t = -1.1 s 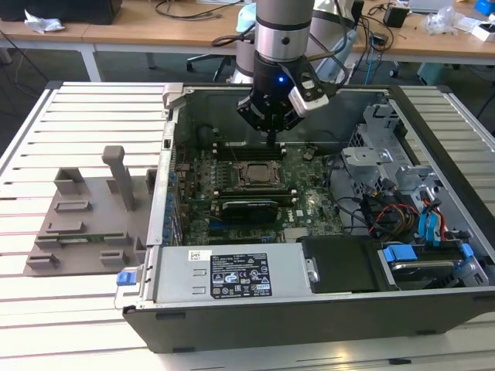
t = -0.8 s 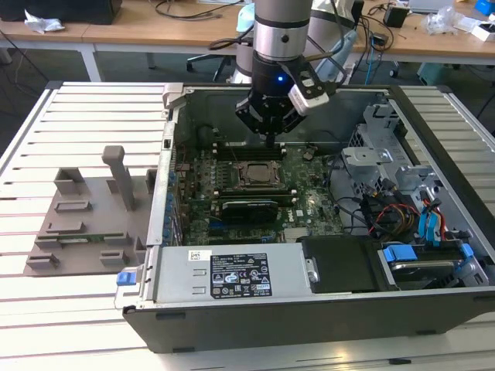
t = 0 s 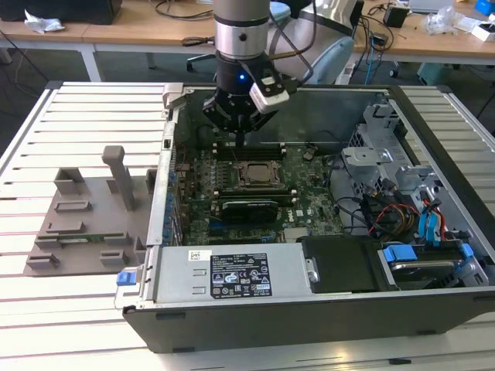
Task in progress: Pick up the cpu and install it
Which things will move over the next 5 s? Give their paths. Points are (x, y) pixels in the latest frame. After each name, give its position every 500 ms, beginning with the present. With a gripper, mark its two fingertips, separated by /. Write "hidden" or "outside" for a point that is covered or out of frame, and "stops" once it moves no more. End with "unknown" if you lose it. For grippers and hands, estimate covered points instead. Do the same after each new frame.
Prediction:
metal CPU socket lever: (234, 153) (234, 153) (234, 153) (234, 153) (234, 153) (235, 153) (236, 152) (240, 152) (251, 155) stops
gripper: (240, 148)/(239, 148) (228, 146)/(228, 146) (221, 144)/(221, 144) (221, 143)/(220, 143) (224, 144)/(224, 144) (229, 144)/(229, 144) (232, 144)/(232, 144) (235, 144)/(234, 144) (238, 144)/(238, 144) stops

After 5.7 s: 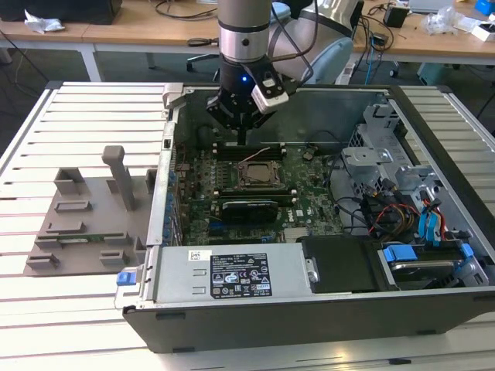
gripper: (242, 143)/(241, 143) (241, 145)/(241, 145) (241, 149)/(241, 149) (244, 152)/(244, 152) (245, 154)/(245, 154) (245, 156)/(245, 156) (246, 157)/(246, 157) (248, 158)/(248, 158) (252, 159)/(251, 159) (253, 160)/(253, 160) (257, 161)/(257, 161)

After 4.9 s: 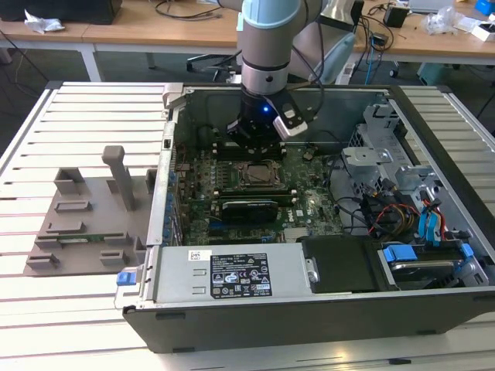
gripper: (257, 160)/(256, 160) (260, 161)/(260, 161) (263, 161)/(262, 161) (265, 161)/(264, 161) (266, 161)/(265, 161) (266, 161)/(266, 161) (268, 168)/(267, 168) (268, 167)/(268, 167) (269, 162)/(269, 162) (270, 152)/(270, 152) (271, 150)/(271, 150)

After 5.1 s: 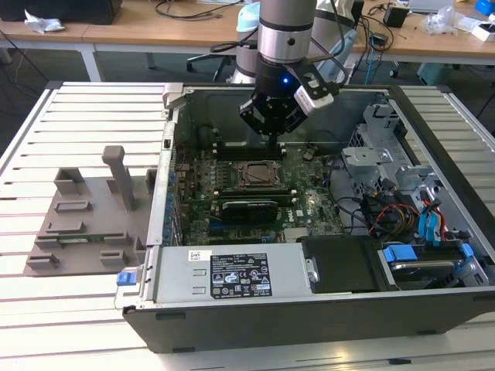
gripper: (271, 150)/(271, 150) (271, 150)/(271, 150) (271, 150)/(271, 150) (271, 151)/(271, 151) (272, 154)/(271, 154) (272, 158)/(272, 158) (273, 161)/(272, 161) (273, 162)/(273, 162) (273, 163)/(273, 163) stops

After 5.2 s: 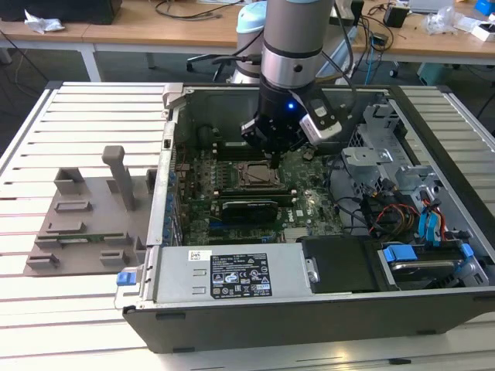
gripper: (273, 167)/(273, 167) (273, 169)/(273, 169) (268, 175)/(268, 175) (261, 177)/(261, 178) (256, 179)/(256, 179) (253, 186)/(253, 186) (245, 190)/(245, 190) (243, 188)/(243, 188) (241, 187)/(240, 188) stops

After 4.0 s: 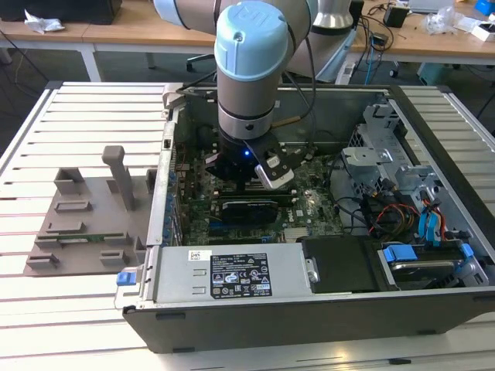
gripper: (241, 187)/(240, 188) (239, 186)/(238, 186) (238, 186)/(238, 186) (238, 186)/(238, 186) (240, 184)/(239, 184) (245, 183)/(245, 183) (252, 181)/(252, 181) (258, 181)/(258, 181) (260, 179)/(260, 179) (261, 173)/(261, 173) (262, 168)/(261, 168)

